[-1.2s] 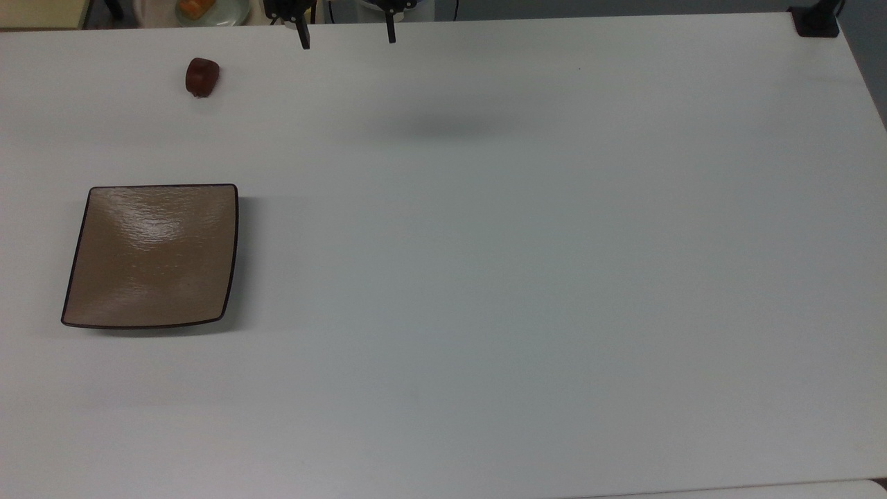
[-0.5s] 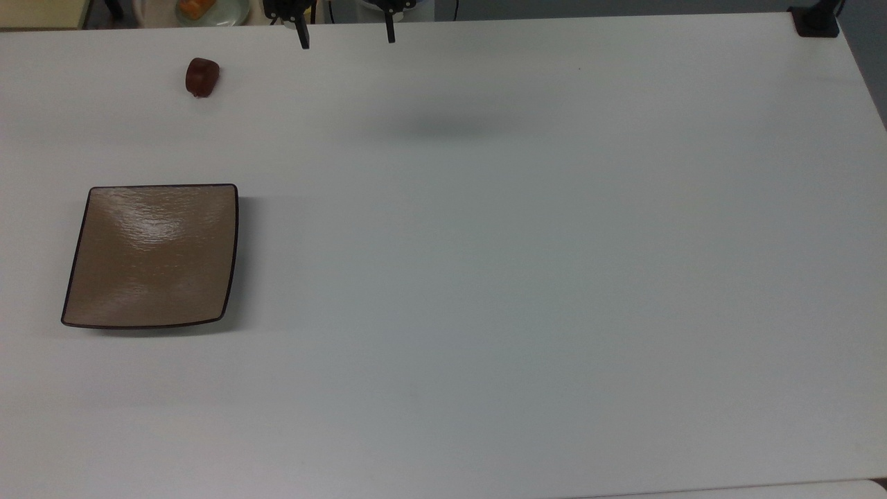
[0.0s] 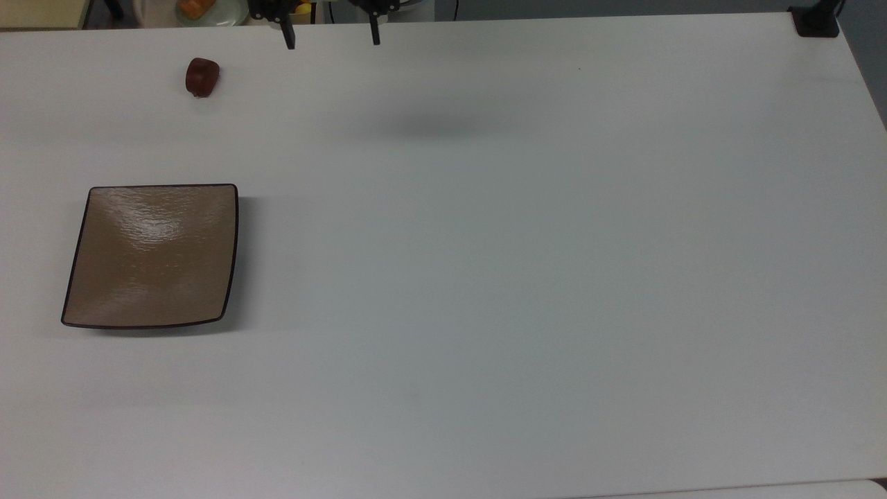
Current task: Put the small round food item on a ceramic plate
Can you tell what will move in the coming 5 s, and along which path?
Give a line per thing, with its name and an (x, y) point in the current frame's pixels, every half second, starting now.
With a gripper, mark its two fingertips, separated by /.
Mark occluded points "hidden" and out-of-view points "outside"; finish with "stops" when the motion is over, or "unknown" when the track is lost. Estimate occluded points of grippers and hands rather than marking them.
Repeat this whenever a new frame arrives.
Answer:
small reddish-brown food item: (202, 78) (202, 78) (202, 78) (202, 78) (202, 78) (202, 78) (202, 78) (202, 78) (200, 78) (195, 79) (180, 58)
black two-finger gripper: (291, 49)/(377, 44) (238, 45)/(320, 43) (189, 41)/(268, 32) (159, 39)/(231, 30) (151, 53)/(216, 46) (154, 67)/(216, 62) (162, 78)/(222, 74) (172, 82)/(224, 79) (179, 81)/(216, 79) (185, 80)/(205, 79) (170, 58)/(193, 56)

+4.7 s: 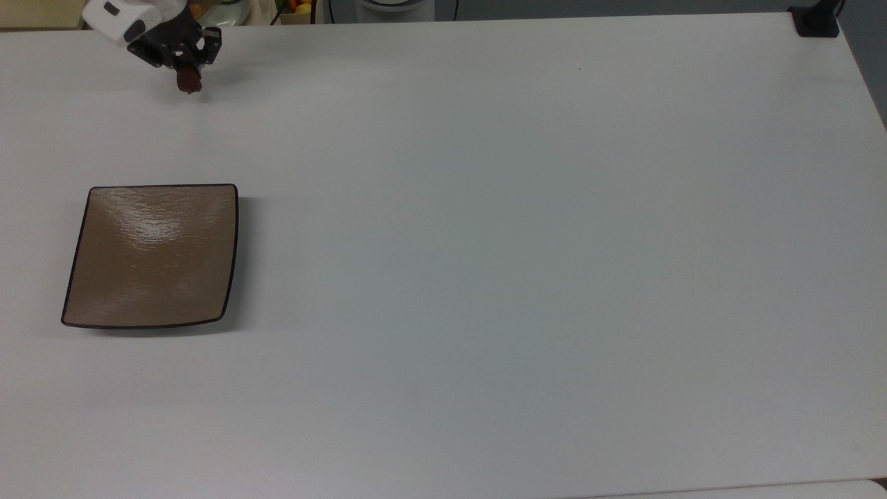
small reddish-brown food item: (188, 75) (176, 49) (161, 54) (133, 121) (121, 195) (137, 242) (148, 255) (155, 263) stops
black two-finger gripper: (179, 76)/(200, 75) (165, 49)/(189, 47) (149, 54)/(175, 52) (122, 123)/(147, 120) (110, 196)/(135, 194) (126, 243)/(152, 241) (130, 254)/(169, 253) (113, 250)/(181, 249) (112, 177)/(189, 180) (172, 59)/(252, 65) (277, 18)/(365, 17)

